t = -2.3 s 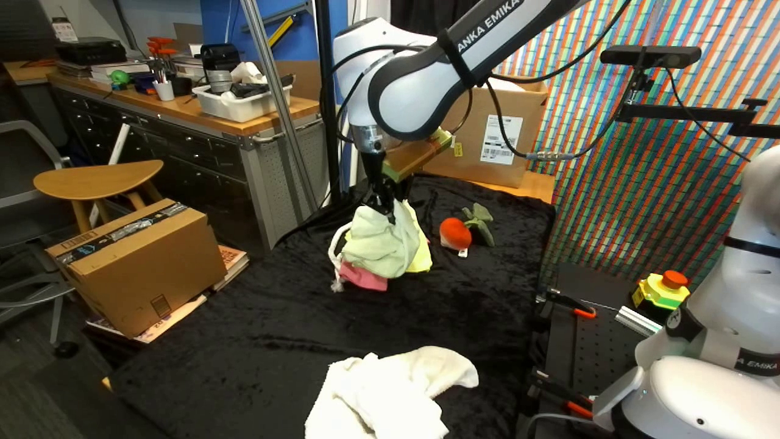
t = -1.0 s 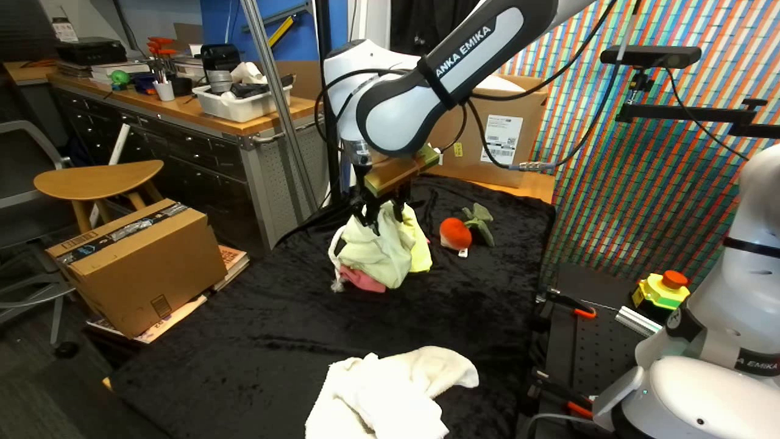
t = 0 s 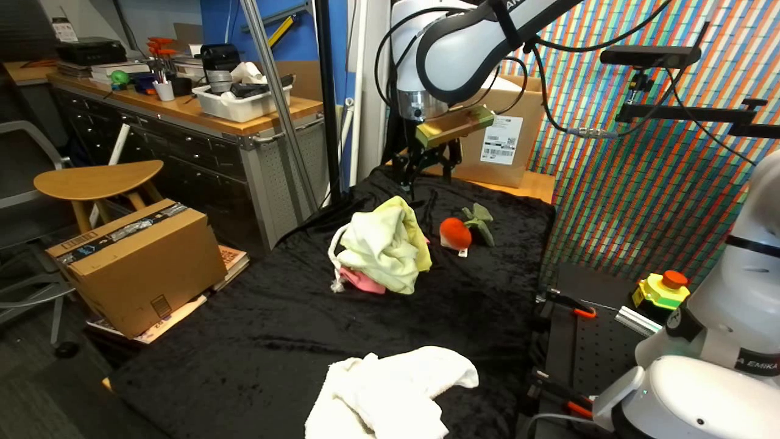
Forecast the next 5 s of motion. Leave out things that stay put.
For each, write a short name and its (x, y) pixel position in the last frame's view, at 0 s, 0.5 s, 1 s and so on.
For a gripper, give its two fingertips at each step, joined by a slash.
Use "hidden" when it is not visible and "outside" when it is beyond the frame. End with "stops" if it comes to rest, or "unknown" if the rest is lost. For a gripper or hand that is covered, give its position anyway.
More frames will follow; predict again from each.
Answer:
red plush radish with green leaves: (464, 230) (464, 230) (464, 230) (464, 230) (461, 227) (459, 226) (457, 226) (455, 229) (442, 234) (435, 243) (432, 253)
gripper: (445, 183)/(412, 197) (467, 204)/(435, 219) (476, 227)/(445, 240) (472, 235)/(441, 248) (469, 225)/(439, 236) (463, 228)/(443, 235) (455, 231)/(447, 233) (455, 235)/(449, 237) (443, 238)/(437, 241) (426, 240)/(420, 244) (426, 253)/(420, 257)

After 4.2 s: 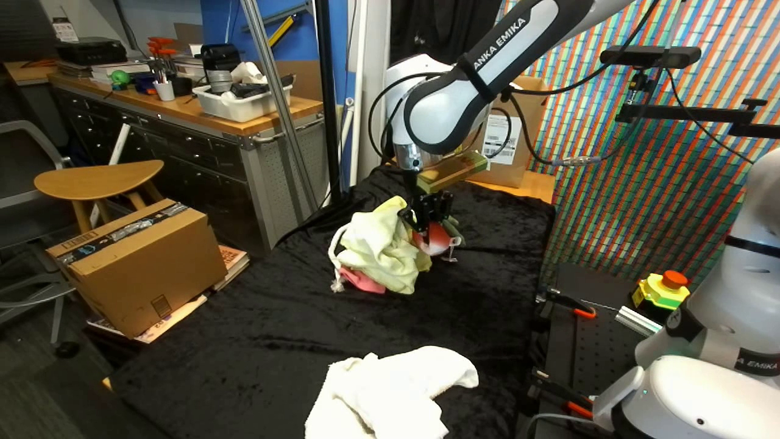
red plush radish with green leaves: (438, 237) (434, 247) (430, 257) (427, 266) (427, 264) (428, 262) (428, 262) (428, 262) (428, 262) hidden hidden
gripper: (435, 238)/(429, 242) (425, 243)/(419, 247) (426, 262)/(420, 266) (421, 269)/(415, 274) (425, 262)/(409, 275) (436, 244)/(408, 266) (446, 224)/(419, 246) (436, 233)/(413, 257) (431, 268)/(421, 300) (422, 293)/(417, 338) (419, 323)/(412, 374)

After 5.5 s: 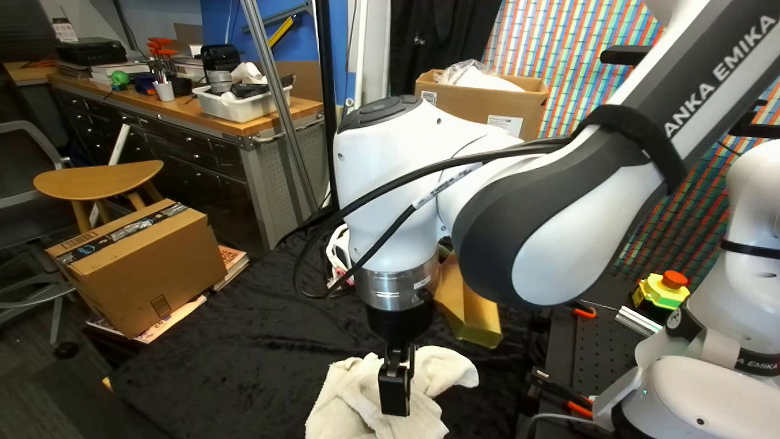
white towel: (385, 398) (385, 398) (385, 398) (385, 400) (384, 401) (384, 400) (379, 391) (367, 345) (361, 274) (375, 235) (387, 234)
gripper: (409, 348)/(402, 406) (400, 382)/outside (395, 399)/outside (386, 389)/outside (381, 392)/(372, 436) (381, 408)/(379, 419) (374, 388)/(372, 399) (361, 314)/(358, 321) (367, 223)/(362, 228) (389, 182)/(384, 185) (416, 187)/(412, 190)

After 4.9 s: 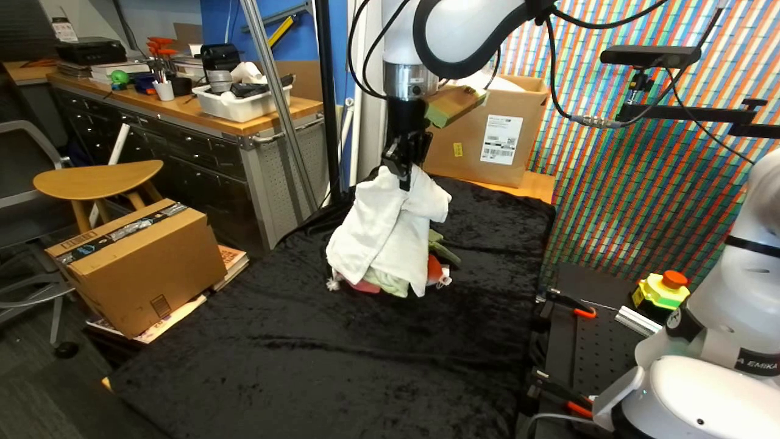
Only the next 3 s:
gripper: (409, 184)/(405, 188) (423, 195)/(419, 199) (427, 194)/(412, 208) (437, 169)/(414, 191) (470, 149)/(459, 168) (519, 131)/(524, 146) (515, 113)/(521, 131)

